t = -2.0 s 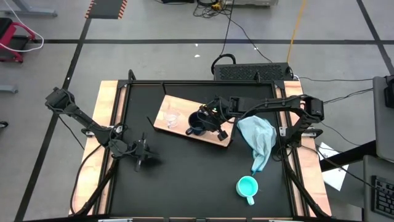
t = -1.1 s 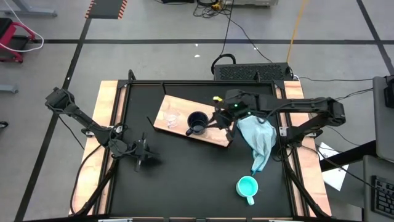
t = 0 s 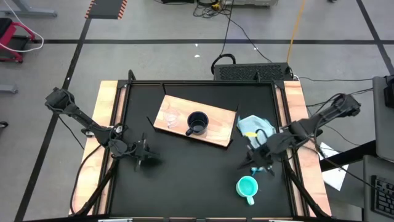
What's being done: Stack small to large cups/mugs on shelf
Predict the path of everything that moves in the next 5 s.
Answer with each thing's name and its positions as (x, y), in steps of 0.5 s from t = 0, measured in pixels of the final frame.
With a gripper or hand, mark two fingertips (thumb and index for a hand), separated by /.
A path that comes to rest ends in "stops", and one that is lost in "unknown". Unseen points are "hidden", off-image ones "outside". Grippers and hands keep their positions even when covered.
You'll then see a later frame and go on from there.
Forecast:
teal mug: (247, 188) (247, 188) (247, 188) (247, 188) (247, 188) (247, 188) (247, 188) (249, 186) (248, 181) (245, 176) (241, 171)
right gripper: (238, 167)/(241, 169) (241, 169)/(247, 172) (245, 171)/(252, 176) (246, 174)/(254, 181) (247, 175)/(253, 181) (247, 175)/(252, 181) (246, 175)/(251, 181) (248, 176)/(250, 179) (247, 171)/(249, 173) (245, 164)/(247, 167) (243, 160)/(244, 162)

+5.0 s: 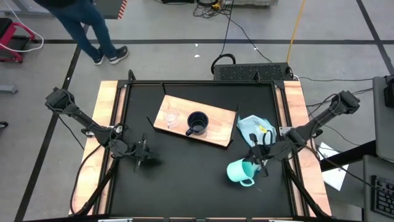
teal mug: (241, 171) (232, 162) (220, 137) (217, 128) (215, 120) (218, 122) (220, 126) (219, 130) stops
right gripper: (243, 160)/(244, 162) (235, 150)/(236, 152) (222, 124)/(222, 126) (218, 116)/(218, 119) (215, 111)/(215, 114) (218, 113)/(218, 116) (219, 117)/(219, 120) (218, 121)/(218, 124) stops
human hand: outside (74, 1)/(70, 7) (61, 10)/(58, 21) (59, 14)/(56, 25) (59, 17)/(56, 28) (61, 17)/(58, 29) (61, 19)/(57, 30) (63, 16)/(60, 27) (70, 9)/(67, 19) (78, 2)/(74, 9) outside

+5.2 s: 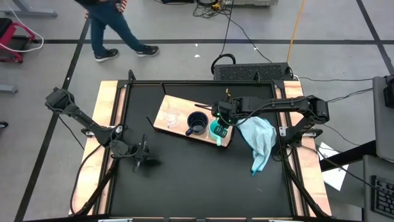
left gripper: (159, 156)/(158, 158) (159, 156)/(158, 158) (159, 156)/(158, 158) (158, 156)/(158, 158) (156, 154)/(156, 156) (154, 146)/(154, 147) (153, 138)/(153, 140) stops
right gripper: (216, 121)/(216, 126) (216, 120)/(216, 127) (220, 118)/(219, 126) (235, 119)/(234, 124) (248, 123)/(248, 126) (249, 131)/(249, 133) (249, 137)/(250, 139) (250, 145)/(251, 147) stops

